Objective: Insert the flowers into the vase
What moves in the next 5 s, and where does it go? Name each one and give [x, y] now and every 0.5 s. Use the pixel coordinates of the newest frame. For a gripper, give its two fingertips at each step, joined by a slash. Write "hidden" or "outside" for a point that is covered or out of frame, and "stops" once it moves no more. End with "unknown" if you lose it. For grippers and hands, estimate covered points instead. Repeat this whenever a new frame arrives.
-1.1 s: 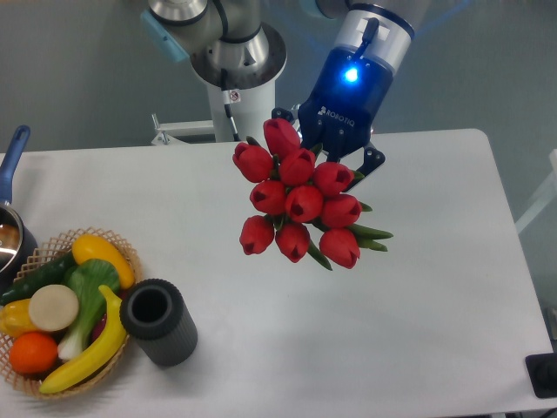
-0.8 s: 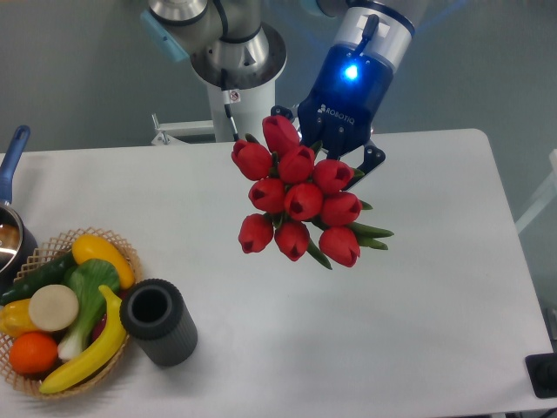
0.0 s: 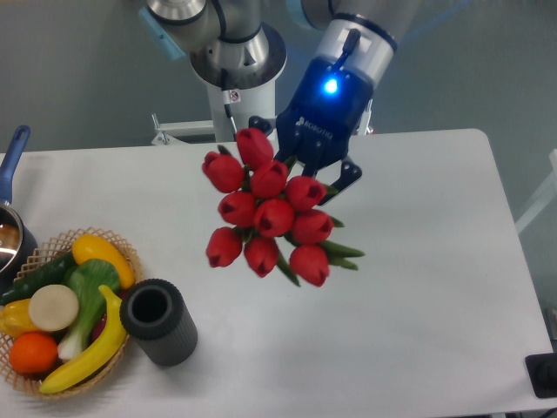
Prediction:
red tulip bouquet: [274, 212] [220, 228] [155, 226] [117, 220] [108, 227] [100, 234] [95, 246] [100, 261] [109, 277] [116, 293] [127, 299]
gripper: [283, 230]/[255, 215] [241, 251]/[219, 237] [183, 268]/[167, 250] [139, 255]/[128, 237] [120, 252]/[112, 235] [115, 276]/[108, 259] [106, 284]/[100, 266] [110, 290]/[104, 272] [116, 298]/[110, 281] [121, 314]/[115, 298] [131, 315]/[125, 299]

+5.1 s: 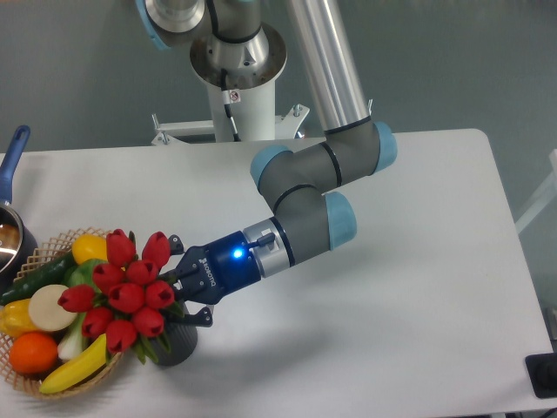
red tulip bouquet: [128, 300] [132, 304] [134, 305] [135, 305] [134, 303] [140, 297] [144, 289] [141, 283] [146, 281] [150, 278] [153, 275]
gripper: [132, 315]/[126, 299] [137, 320]/[131, 304] [139, 321]/[133, 305] [141, 322]/[133, 303] [143, 325]/[133, 299] [150, 329]/[135, 292] [160, 333]/[139, 280] [167, 332]/[144, 281] [184, 333]/[158, 284] [209, 332]/[182, 288] [280, 302]/[245, 269]

